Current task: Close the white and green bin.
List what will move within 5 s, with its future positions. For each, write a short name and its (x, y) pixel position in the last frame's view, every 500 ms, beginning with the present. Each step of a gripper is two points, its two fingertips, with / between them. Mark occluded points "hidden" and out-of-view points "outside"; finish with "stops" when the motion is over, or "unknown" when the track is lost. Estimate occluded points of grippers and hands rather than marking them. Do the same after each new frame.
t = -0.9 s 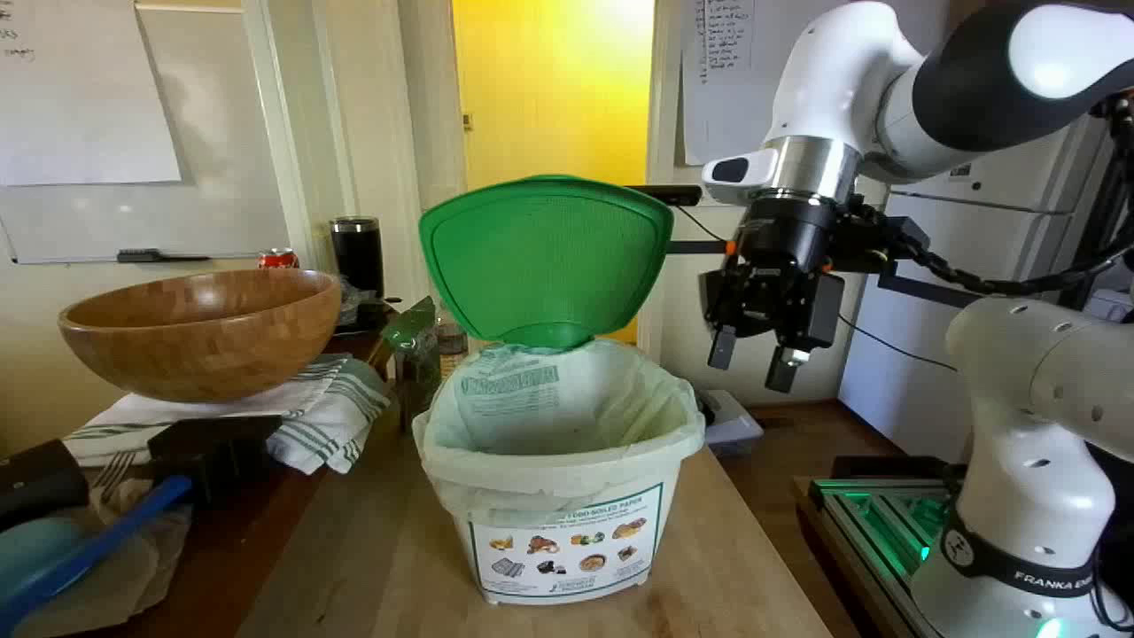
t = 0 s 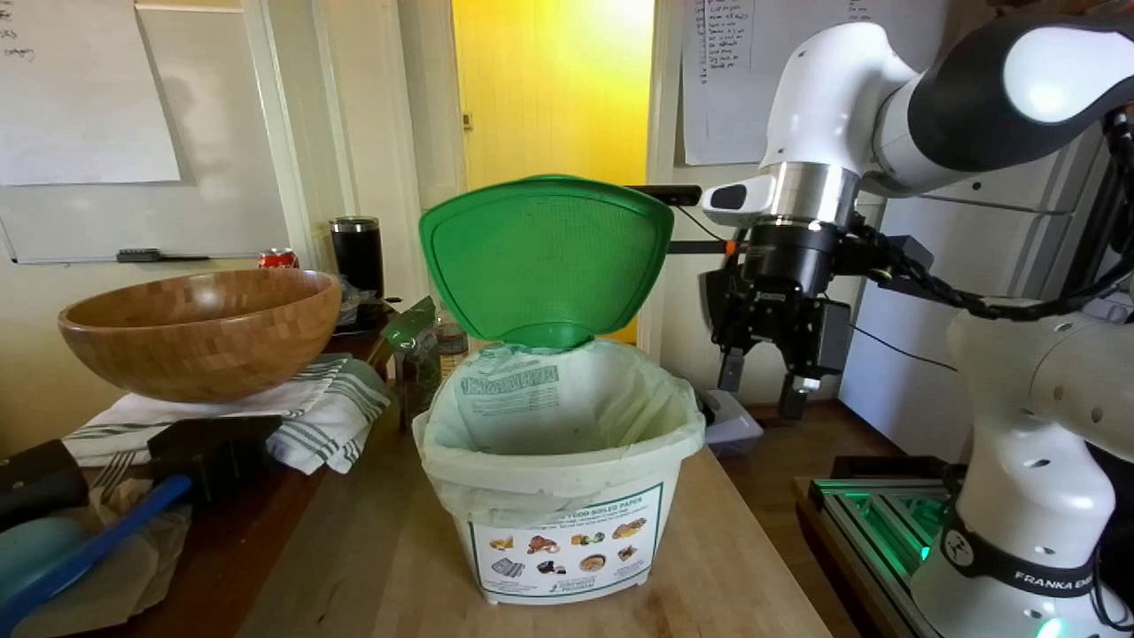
gripper: (725, 393)/(783, 419) (724, 352)/(790, 382) (733, 282)/(795, 304) (711, 182)/(747, 181) (686, 132)/(687, 110) (656, 132)/(627, 98) (626, 144)/(582, 107) (621, 148)/(576, 112) (620, 181)/(567, 148) (608, 211)/(548, 181) (606, 230)/(541, 205)

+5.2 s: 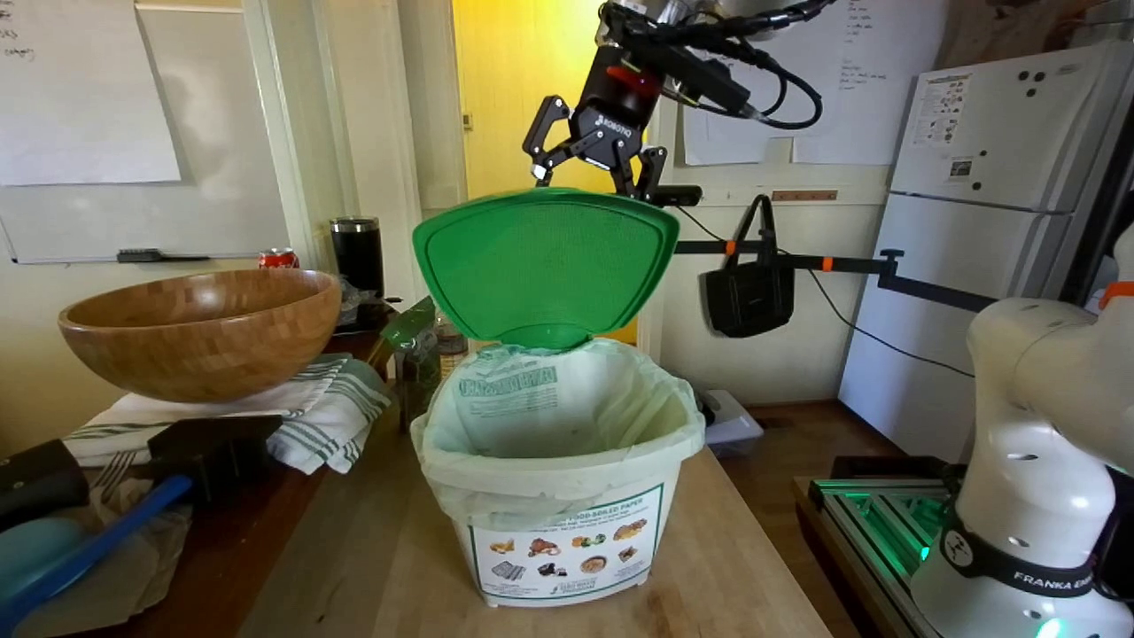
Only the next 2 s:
green bin lid: (546, 266) (560, 418) stops
gripper: (607, 231)/(539, 208) (598, 271)/(528, 256) (638, 272)/(579, 268) (682, 267)/(657, 275) (678, 272)/(680, 291)

